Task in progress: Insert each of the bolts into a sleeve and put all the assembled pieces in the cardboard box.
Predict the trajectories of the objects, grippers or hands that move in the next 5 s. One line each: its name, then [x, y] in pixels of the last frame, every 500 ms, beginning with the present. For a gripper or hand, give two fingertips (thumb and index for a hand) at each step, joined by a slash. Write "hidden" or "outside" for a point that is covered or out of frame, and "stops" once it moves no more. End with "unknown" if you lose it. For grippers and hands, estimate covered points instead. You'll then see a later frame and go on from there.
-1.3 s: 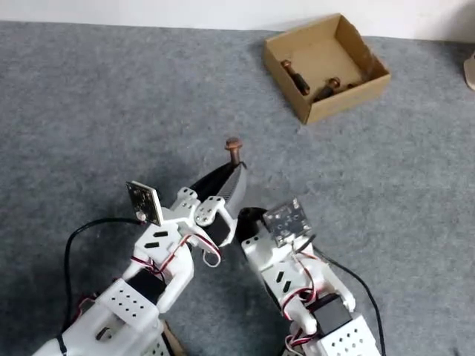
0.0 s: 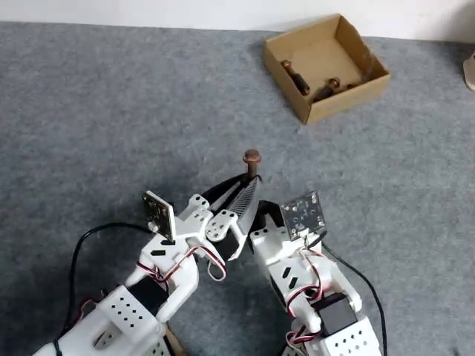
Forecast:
copper bolt with black sleeve: [252, 175] [247, 173] [252, 177] [256, 180] [264, 192] [275, 192] [291, 183] [317, 148] [316, 97] [311, 67] hidden
left gripper: [249, 174]/[259, 177] [244, 171]/[255, 174] [248, 175]/[260, 179] [251, 179]/[264, 183] [242, 177]/[282, 194] [236, 177]/[288, 201] [235, 182]/[293, 212] [248, 201]/[299, 230] [243, 196]/[261, 199] [243, 194]/[247, 195] [243, 194]/[247, 196]
right gripper: [253, 208]/[260, 201] [249, 205]/[256, 200] [254, 198]/[263, 194] [256, 192]/[268, 187] [256, 193]/[271, 186] [264, 190]/[281, 182] [280, 181]/[296, 174] [306, 153]/[321, 147] [309, 107]/[323, 101] [304, 75]/[318, 70] [308, 84]/[322, 79]
human hand: outside outside outside outside outside outside outside outside outside [448, 340]/[428, 354] [418, 329]/[425, 349]

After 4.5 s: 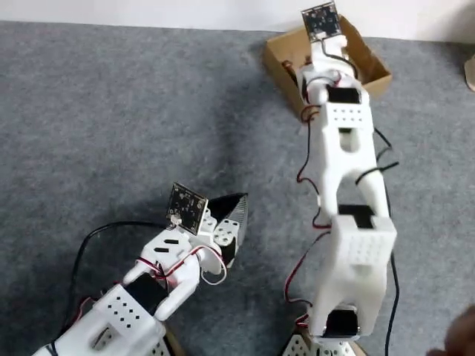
copper bolt with black sleeve: [311, 67] hidden hidden [315, 90] stops
left gripper: [243, 194]/[247, 195] [243, 194]/[247, 196] [243, 194]/[247, 196] [243, 194]/[246, 196] [213, 182]/[218, 184] [200, 182]/[206, 184] [145, 190]/[151, 195] [123, 215]/[129, 218] [125, 227]/[131, 229] stops
right gripper: [304, 75]/[318, 70] [308, 84]/[322, 79] [310, 88]/[324, 85] [312, 96]/[334, 92] [312, 130]/[338, 115] [312, 172]/[338, 156] [308, 214]/[335, 195] [307, 219]/[334, 204] [304, 227]/[323, 217] [297, 218]/[302, 210] [302, 226]/[307, 218]
human hand: [448, 340]/[428, 354] [418, 329]/[425, 349] outside outside outside outside outside outside outside outside outside

